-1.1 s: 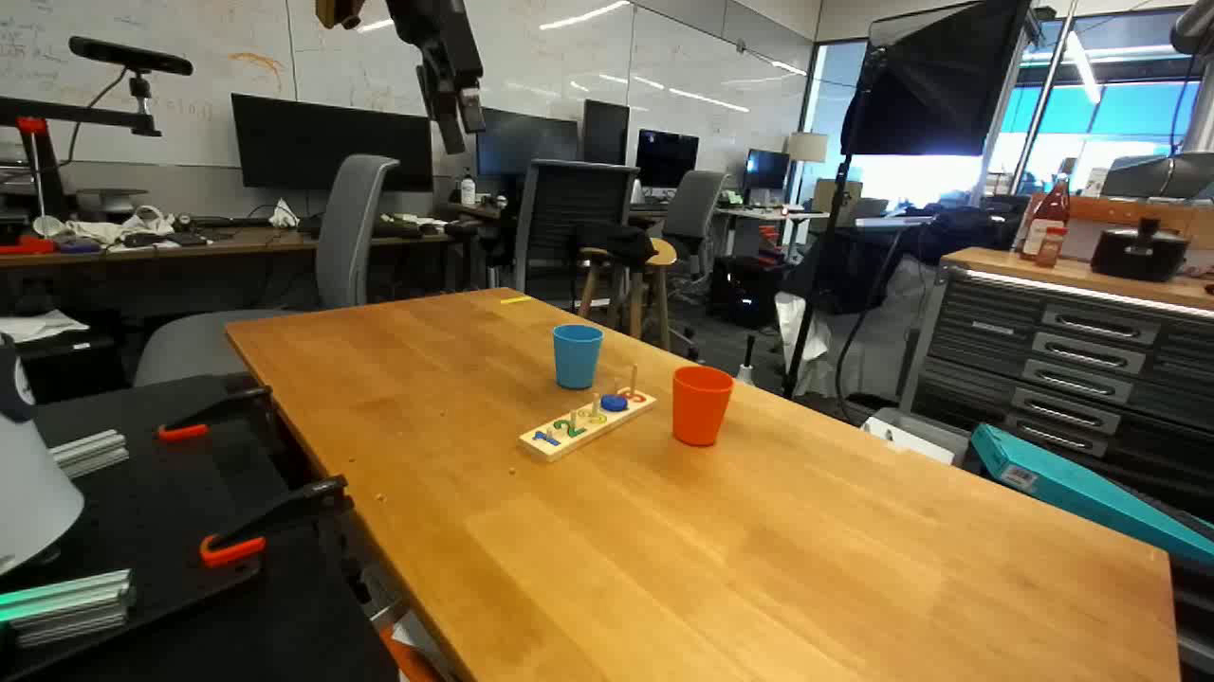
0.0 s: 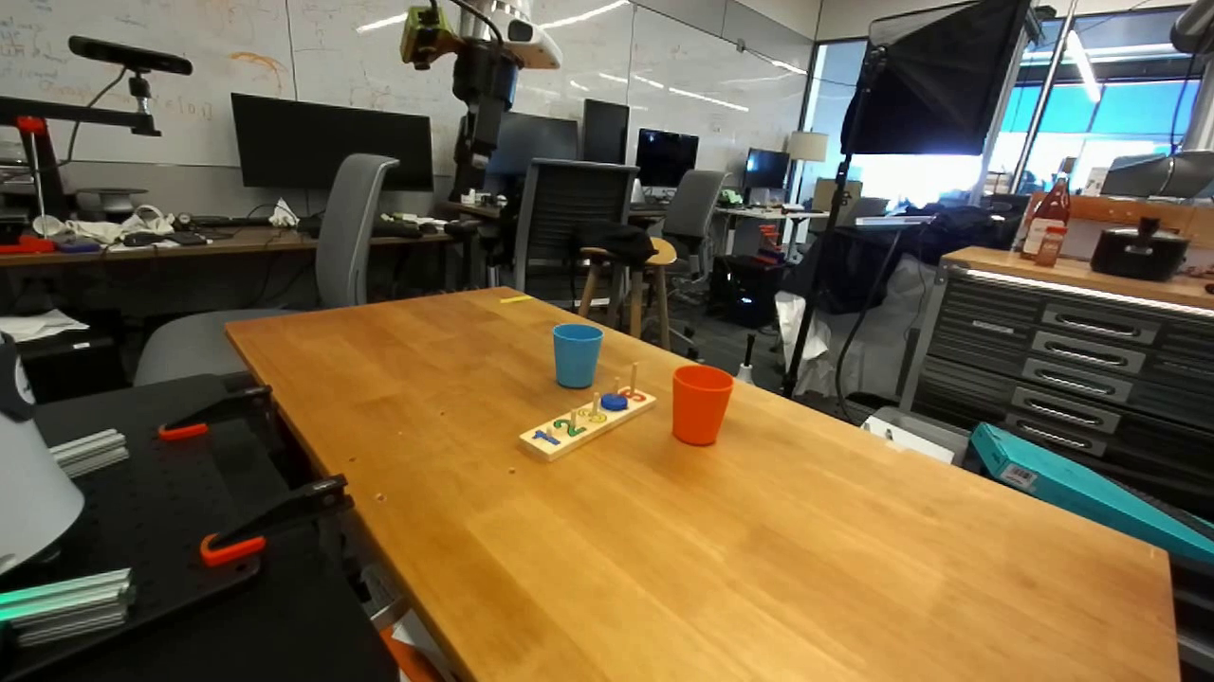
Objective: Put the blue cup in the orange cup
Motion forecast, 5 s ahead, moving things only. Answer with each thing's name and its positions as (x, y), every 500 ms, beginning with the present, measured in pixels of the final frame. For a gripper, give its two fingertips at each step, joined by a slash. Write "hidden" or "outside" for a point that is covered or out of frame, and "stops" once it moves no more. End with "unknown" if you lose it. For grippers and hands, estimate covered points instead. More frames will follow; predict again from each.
blue cup: (577, 356) (577, 356) (577, 356) (577, 356) (577, 356) (577, 356) (577, 356) (580, 353) (596, 338) (611, 323) (641, 319)
gripper: (476, 190)/(463, 195) (516, 220)/(495, 220) (544, 227)/(520, 223) (572, 243)/(548, 236) (610, 279)/(584, 270) (587, 311)/(563, 302) (575, 326)/(554, 314) (573, 341)/(560, 331) (581, 355)/(579, 354) (599, 326)/(598, 325) (667, 286)/(666, 286)

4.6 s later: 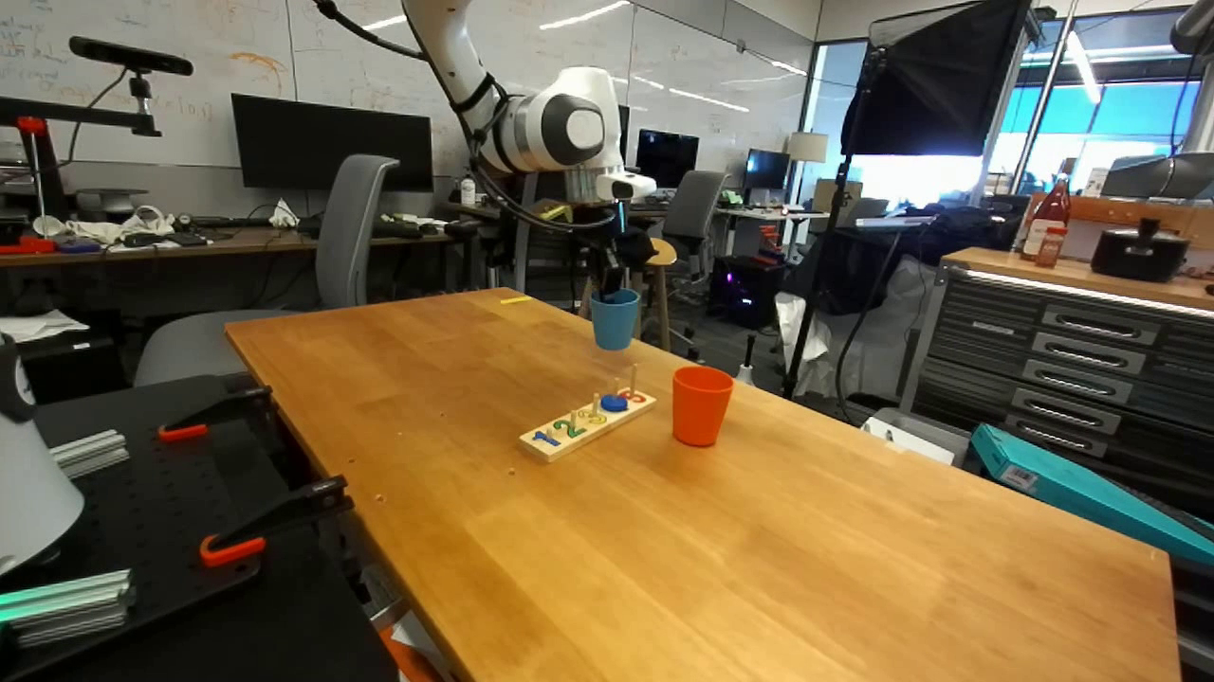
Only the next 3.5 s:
blue cup: (615, 320) (647, 319) (680, 317) (705, 328) (700, 386) stops
gripper: (609, 314)/(608, 313) (680, 284)/(680, 283) (708, 291)/(707, 291) (707, 321)/(707, 321) (704, 338)/(703, 338) (683, 318)/(678, 315) (626, 250)/(609, 245) (609, 193)/(583, 188)

